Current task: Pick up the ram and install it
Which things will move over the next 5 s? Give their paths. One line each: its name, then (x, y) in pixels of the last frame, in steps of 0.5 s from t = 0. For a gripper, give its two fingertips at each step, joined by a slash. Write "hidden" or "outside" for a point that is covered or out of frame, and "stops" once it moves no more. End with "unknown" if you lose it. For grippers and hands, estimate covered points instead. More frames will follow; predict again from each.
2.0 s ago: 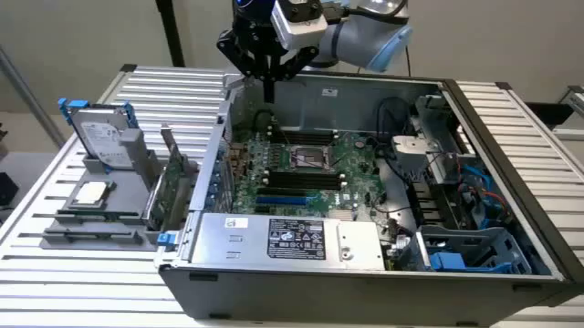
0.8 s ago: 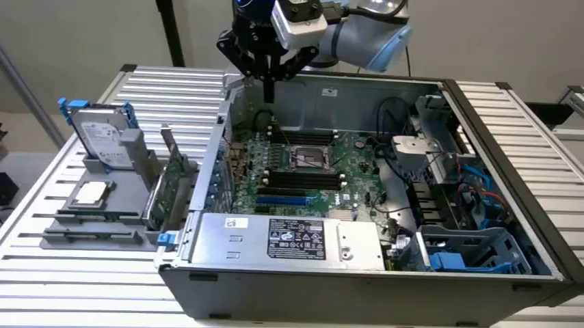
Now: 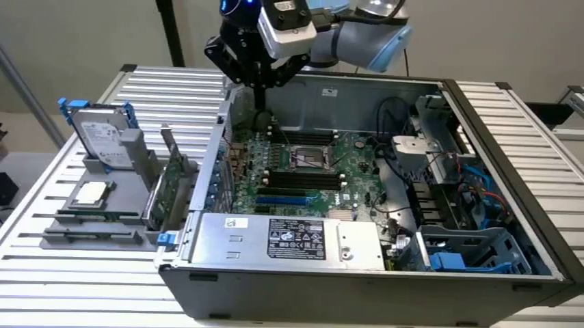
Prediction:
gripper: (263, 105)/(263, 105) (247, 109)/(247, 109) (230, 112)/(230, 112) (213, 114)/(213, 114) (195, 117)/(195, 117) (177, 119)/(177, 119) (159, 121)/(159, 121) (141, 123)/(141, 123) (123, 125)/(123, 125) (105, 127)/(105, 127) (87, 128)/(87, 128)

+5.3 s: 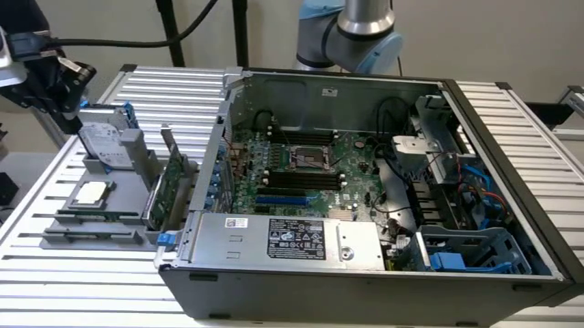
gripper: (77, 130)/(77, 130) (62, 131)/(62, 131) (60, 131)/(60, 131) (60, 131)/(60, 131) (60, 131)/(60, 131) (60, 132)/(60, 132) (59, 138)/(59, 138) (57, 141)/(57, 141) (57, 143)/(57, 143) stops

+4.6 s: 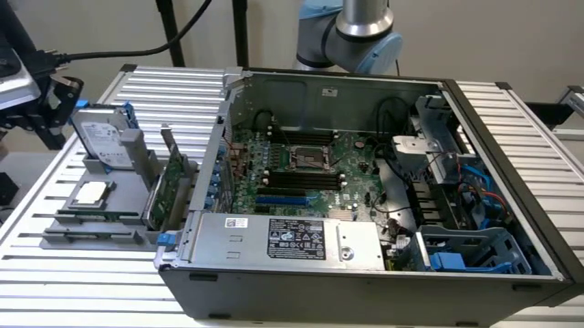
gripper: (58, 145)/(58, 145) (58, 146)/(58, 146) (59, 148)/(59, 148) (59, 150)/(59, 150) (60, 152)/(60, 152) (60, 154)/(60, 154) (61, 156)/(61, 156) (61, 158)/(61, 158) (62, 160)/(62, 160) stops

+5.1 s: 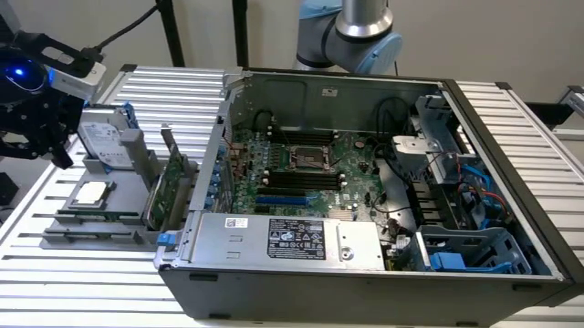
gripper: (63, 164)/(63, 164) (64, 166)/(64, 166) (66, 169)/(66, 169) (66, 170)/(66, 170) (68, 173)/(68, 173) (69, 174)/(69, 174) (79, 153)/(48, 199) (79, 160)/(48, 208) (81, 164)/(52, 212) (83, 169)/(56, 216) (85, 173)/(59, 221)

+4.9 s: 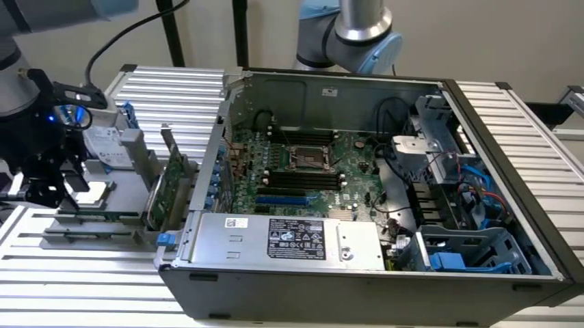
gripper: (85, 172)/(58, 220) (86, 177)/(61, 225) (87, 182)/(62, 230) (88, 187)/(64, 235) (90, 192)/(67, 240) (92, 197)/(69, 245) (94, 201)/(72, 249) (96, 203)/(75, 252) (98, 205)/(78, 253) stops

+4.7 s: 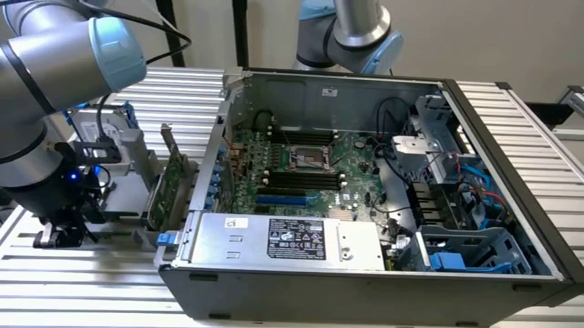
gripper: (99, 206)/(80, 254) (99, 208)/(80, 256) (100, 208)/(81, 257) (95, 235)/(95, 235) stops

